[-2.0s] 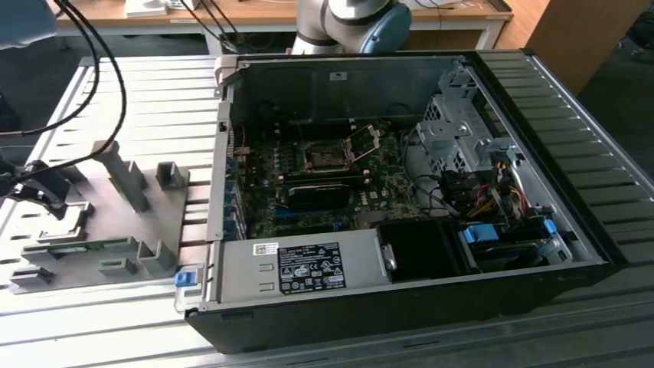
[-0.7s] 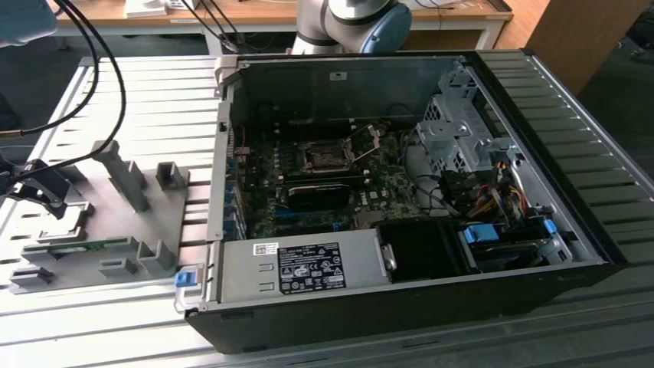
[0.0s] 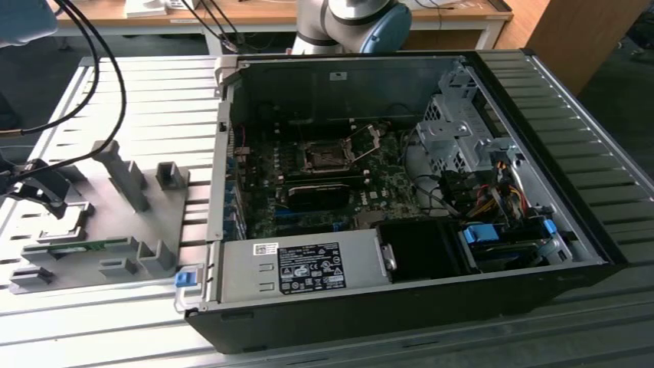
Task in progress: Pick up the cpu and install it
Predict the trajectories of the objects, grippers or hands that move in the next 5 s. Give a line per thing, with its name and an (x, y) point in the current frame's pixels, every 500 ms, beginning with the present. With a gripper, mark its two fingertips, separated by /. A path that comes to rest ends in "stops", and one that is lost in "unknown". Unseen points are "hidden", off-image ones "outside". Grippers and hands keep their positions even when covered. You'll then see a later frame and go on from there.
gripper: (70, 225)/(7, 229) (71, 224)/(7, 230) (71, 224)/(7, 230) (72, 224)/(8, 230) (72, 226)/(17, 230) (72, 225)/(18, 230) (72, 223)/(20, 228) (72, 222)/(24, 226) (74, 221)/(26, 225) stops

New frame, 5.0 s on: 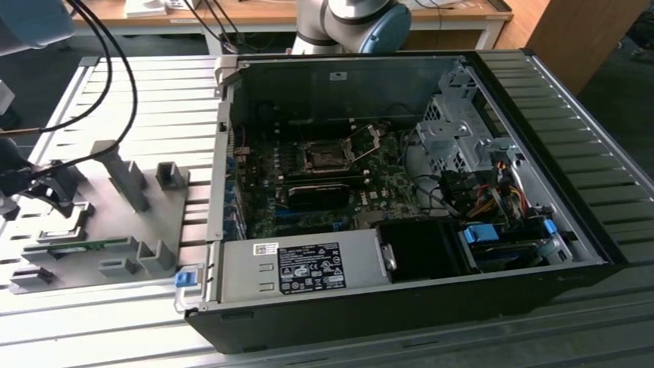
gripper: (78, 223)/(31, 227) (80, 224)/(33, 228) (82, 225)/(36, 229) (84, 226)/(38, 230) (85, 226)/(39, 229) (86, 226)/(40, 229) (88, 225)/(42, 229) stops

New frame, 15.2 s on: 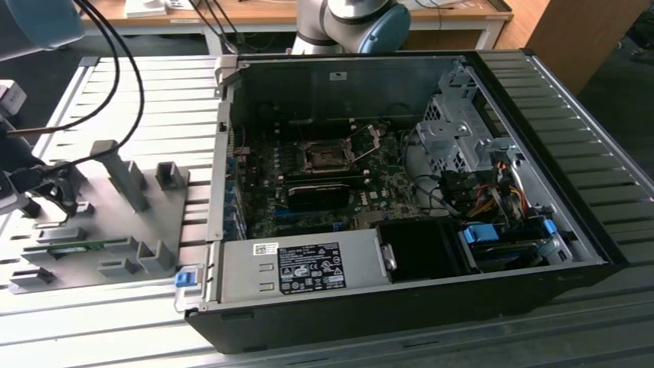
silver square CPU: (51, 213) (49, 211) (47, 210) (45, 209) (44, 208) (43, 205) (41, 204) (40, 202) stops
gripper: (81, 222)/(50, 224) (80, 220)/(48, 223) (78, 219)/(47, 222) (77, 218)/(45, 220) (75, 216)/(44, 219) (74, 215)/(42, 217) (73, 213)/(41, 216) (72, 212)/(39, 214) stops

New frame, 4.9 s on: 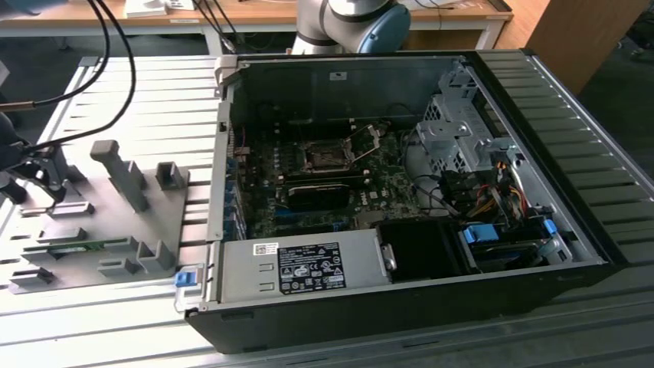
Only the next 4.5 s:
silver square CPU: (37, 199) (36, 198) (34, 196) (33, 194) (30, 191) (27, 188) (23, 184) (19, 180) (15, 176) (12, 171)
gripper: (69, 209)/(37, 211) (68, 208)/(35, 210) (66, 206)/(34, 208) (65, 204)/(32, 206) (63, 202)/(30, 204) (61, 199)/(27, 201) (57, 195)/(23, 197) (54, 191)/(19, 193) (51, 187)/(16, 189) (47, 183)/(12, 186)

